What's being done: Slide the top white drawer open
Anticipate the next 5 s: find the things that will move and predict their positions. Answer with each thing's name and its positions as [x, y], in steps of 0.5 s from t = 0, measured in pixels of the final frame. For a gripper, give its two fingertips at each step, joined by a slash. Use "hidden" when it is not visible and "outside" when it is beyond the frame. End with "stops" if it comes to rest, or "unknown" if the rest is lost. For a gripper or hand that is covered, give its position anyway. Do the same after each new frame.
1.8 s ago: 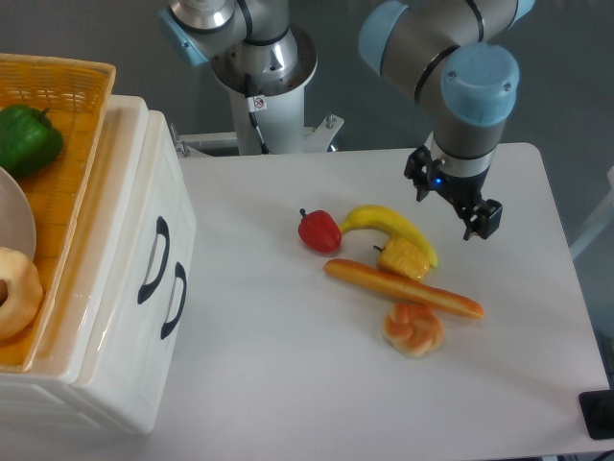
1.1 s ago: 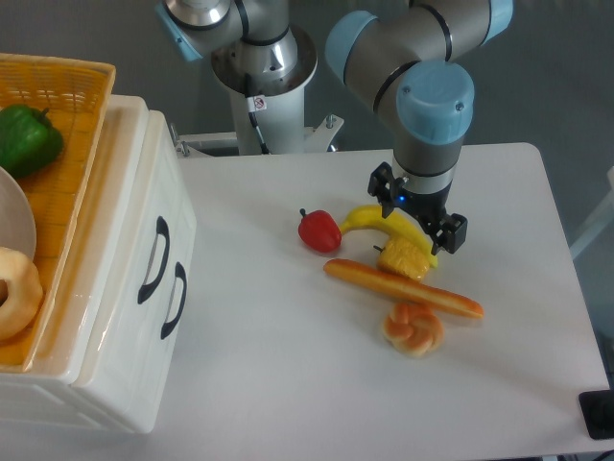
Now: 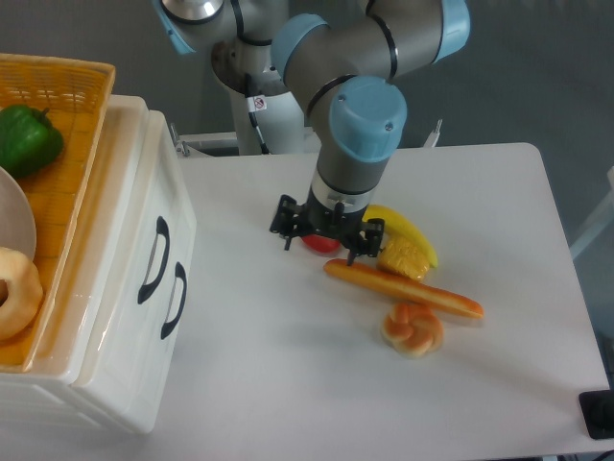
gripper: [347, 260]/[290, 245] [300, 264]/[242, 255] [261, 263]/[201, 258] [230, 268]/[170, 263] [221, 267]/[160, 261] [216, 267]/[156, 261] [215, 267]/[154, 261] [216, 269]/[156, 262] [220, 269]/[160, 261] stops

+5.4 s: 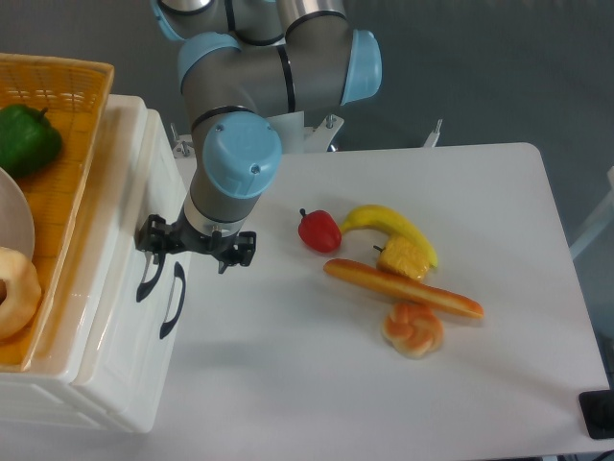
top white drawer: [94, 260] [92, 259] [98, 259] [103, 259] [111, 257] [119, 256] [126, 255] [133, 256] [136, 259] [141, 262] [151, 264]
white drawer cabinet: [66, 274] [64, 274] [64, 274] [64, 274] [66, 273] [68, 271] [72, 271] [77, 271] [80, 273] stops
orange wicker basket: [23, 206] [21, 206] [21, 206] [21, 206] [23, 205] [25, 204] [30, 204] [36, 204] [38, 206] stops
green bell pepper: [24, 140] [22, 139] [22, 139] [22, 139] [23, 139] [25, 138] [31, 138] [38, 139] [40, 140] stops
pale doughnut: [0, 294] [0, 293] [0, 293] [0, 293] [0, 292] [0, 291] [5, 291] [12, 292] [16, 294] stops
gripper: [220, 267]/[161, 258] [219, 268]/[159, 259] [227, 266]/[166, 258] [230, 266]/[170, 258] [240, 263]/[179, 256] [249, 261]/[188, 254] [257, 261]/[196, 254] [265, 262]/[204, 254] [266, 264]/[205, 256] [271, 270]/[210, 263] [282, 271]/[221, 265]

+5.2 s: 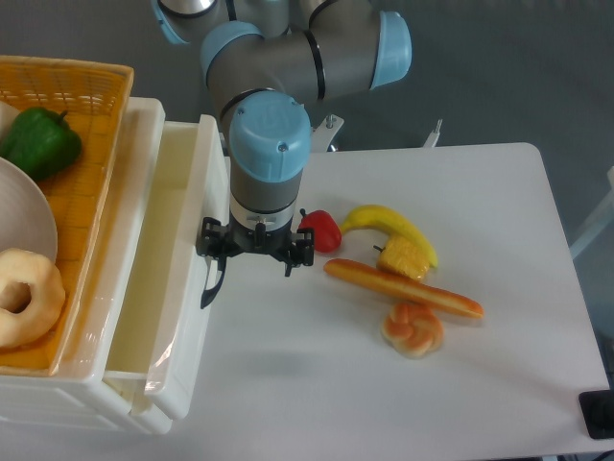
top white drawer: [154, 265] [167, 267] [178, 269] [186, 270] [194, 272] [201, 272] [196, 274] [196, 274] [198, 276] [203, 277] [207, 279]
white drawer cabinet: [82, 276] [82, 276] [82, 276] [87, 278] [92, 280] [98, 282] stops
orange wicker basket: [40, 209] [40, 209] [40, 209] [46, 213] [51, 217] [57, 220] stops
green bell pepper: [42, 143] [42, 143] [42, 143] [48, 146] [54, 149] [59, 152] stops
beige plate: [0, 230] [0, 230] [0, 230] [0, 234] [0, 237] [7, 240] stops
pale doughnut: [18, 298] [18, 298] [18, 298] [25, 302] [33, 306] [40, 309] stops
white round bun: [0, 126] [0, 126] [0, 126] [1, 128] [3, 131] [9, 133] stops
gripper: [286, 271]/[225, 266] [299, 271]/[239, 266] [314, 271]/[254, 269] [320, 272]/[260, 270] [333, 272]/[272, 271] [340, 271]/[280, 271] [331, 275]/[272, 274] [333, 281]/[273, 274] [337, 288]/[276, 278] [343, 290]/[283, 279] [352, 292]/[291, 283]

